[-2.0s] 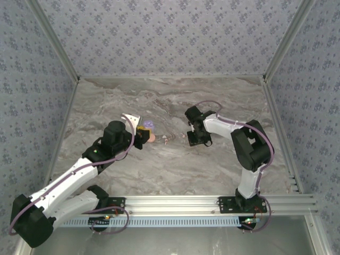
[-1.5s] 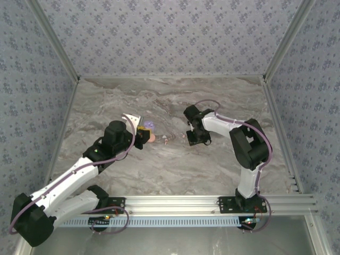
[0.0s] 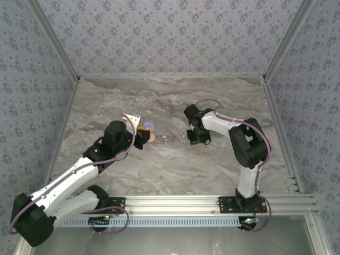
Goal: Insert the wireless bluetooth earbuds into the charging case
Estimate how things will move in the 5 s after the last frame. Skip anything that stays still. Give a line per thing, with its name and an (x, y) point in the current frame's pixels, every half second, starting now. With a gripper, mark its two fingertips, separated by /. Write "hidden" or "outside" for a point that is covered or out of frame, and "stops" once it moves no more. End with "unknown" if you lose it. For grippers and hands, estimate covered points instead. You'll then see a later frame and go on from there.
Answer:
purple charging case: (149, 126) (149, 126) (149, 126) (149, 126) (153, 127) (159, 128) (165, 130) (169, 130) (172, 128) (175, 125) (178, 123)
robot's left gripper: (147, 130)/(150, 131) (147, 130)/(150, 131) (147, 130)/(150, 131) (147, 130)/(150, 131) (147, 130)/(150, 131) (151, 131)/(154, 132) (164, 135)/(166, 135) (168, 132)/(170, 133) (170, 131)/(172, 131) (175, 129)/(176, 129) (177, 127)/(179, 127)
robot's right gripper: (195, 143)/(198, 142) (194, 142)/(200, 141) (193, 142)/(198, 141) (193, 143)/(198, 141) (194, 142)/(198, 141) (198, 141)/(202, 141) (196, 137)/(199, 137) (190, 129)/(193, 129) (187, 120)/(190, 121) (182, 112)/(184, 112) (177, 111)/(179, 111)

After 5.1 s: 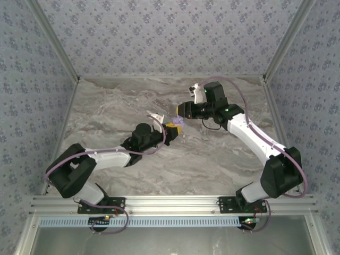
purple charging case: (178, 123) (178, 122) (178, 120) (178, 119) (177, 118) (177, 118) (177, 118) (176, 118) (175, 120) (175, 126) (178, 132)
purple earbud: (178, 116) (177, 116) (176, 116) (176, 116) (176, 116) (176, 117) (177, 117) (177, 117) (177, 119) (177, 125) (181, 131)
robot's left gripper: (177, 126)/(179, 127) (178, 124)/(179, 125) (177, 123)/(179, 124) (177, 122)/(179, 123) (176, 121)/(178, 122) (176, 122)/(178, 123) (176, 121)/(178, 122) (176, 121)/(178, 122) (173, 124)/(175, 125) (173, 130)/(175, 132) (176, 135)/(177, 137)
robot's right gripper: (176, 111)/(179, 111) (175, 111)/(178, 111) (175, 111)/(177, 111) (174, 111)/(177, 111) (174, 112)/(177, 112) (175, 112)/(178, 112) (175, 113)/(178, 113) (176, 114)/(181, 114) (182, 116)/(189, 115) (190, 120)/(195, 119) (186, 123)/(188, 123)

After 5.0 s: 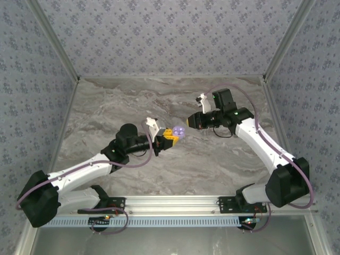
purple charging case: (178, 132) (179, 132) (180, 132) (179, 133) (175, 130) (167, 121) (165, 115) (167, 113) stops
robot's left gripper: (176, 135)/(177, 137) (177, 135)/(178, 137) (177, 135)/(178, 137) (177, 135)/(178, 137) (173, 132)/(174, 134) (167, 125)/(169, 127) (162, 114)/(164, 114) (167, 115)/(169, 114) (167, 115)/(170, 115) (159, 114)/(170, 113) (143, 115)/(156, 115)
robot's right gripper: (186, 123)/(188, 123) (182, 124)/(184, 124) (182, 123)/(183, 123) (181, 125)/(182, 125) (179, 129)/(180, 129) (183, 130)/(184, 129) (198, 125)/(200, 125) (201, 128)/(204, 128) (202, 129)/(204, 129) (202, 130)/(205, 130) (205, 131)/(208, 131)

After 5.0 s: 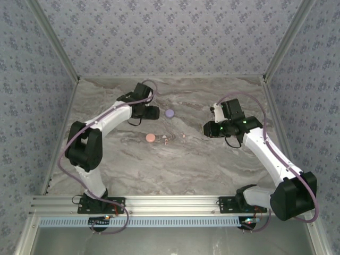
pink charging case: (150, 138) (150, 138) (150, 138) (152, 139) (155, 142) (166, 149) (173, 154) hidden hidden (171, 151) (171, 151)
robot's left gripper: (144, 115)/(156, 115) (142, 132)/(156, 134) (144, 136)/(156, 138) (148, 136)/(156, 137) (153, 138)/(160, 140) (170, 148)/(177, 152) (171, 149)/(179, 156) (165, 151)/(173, 158) (158, 150)/(167, 157) (151, 148)/(160, 150) (159, 154)/(163, 154)
robot's right gripper: (205, 131)/(208, 131) (205, 132)/(209, 132) (205, 133)/(209, 132) (205, 132)/(209, 132) (208, 133)/(212, 133) (213, 135)/(218, 135) (216, 134)/(221, 135) (215, 134)/(219, 135) (207, 138)/(212, 139) (191, 141)/(195, 141) (175, 138)/(177, 138)

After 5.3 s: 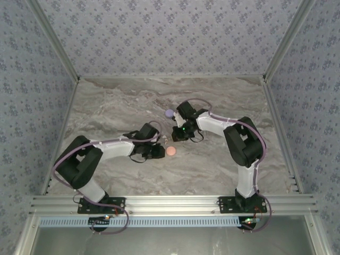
robot's left gripper: (160, 156)/(163, 155) (162, 154)/(165, 154) (162, 154)/(165, 154) (161, 154)/(165, 153) (161, 154)/(165, 153) (153, 149)/(160, 148) (159, 153)/(166, 151) (162, 153)/(168, 152) (164, 153)/(170, 151) (168, 152)/(173, 150) (170, 151)/(173, 150)
robot's right gripper: (174, 140)/(175, 140) (175, 143)/(177, 143) (176, 146)/(178, 145) (176, 147)/(178, 147) (178, 147)/(180, 147) (180, 145)/(183, 145) (175, 145)/(178, 145) (175, 147)/(178, 147) stops

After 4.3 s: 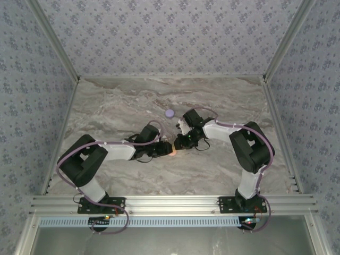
pink charging case: (172, 151) (172, 149) (172, 146) (173, 138) (175, 130) (176, 129) (176, 129) (176, 128) (177, 123) stops
robot's left gripper: (166, 152)/(172, 151) (169, 151)/(173, 150) (169, 151)/(172, 150) (169, 139)/(171, 139) (173, 127)/(175, 128) (174, 128)/(176, 128) (174, 128)/(176, 128) (173, 126)/(176, 128) (173, 123)/(177, 124) (175, 124)/(178, 125) (176, 124)/(177, 125)
robot's right gripper: (175, 149)/(177, 149) (176, 149)/(178, 149) (181, 145)/(184, 145) (187, 131)/(191, 131) (185, 125)/(188, 125) (180, 126)/(184, 125) (178, 129)/(181, 128) (179, 126)/(180, 126) (181, 122)/(182, 122) stops

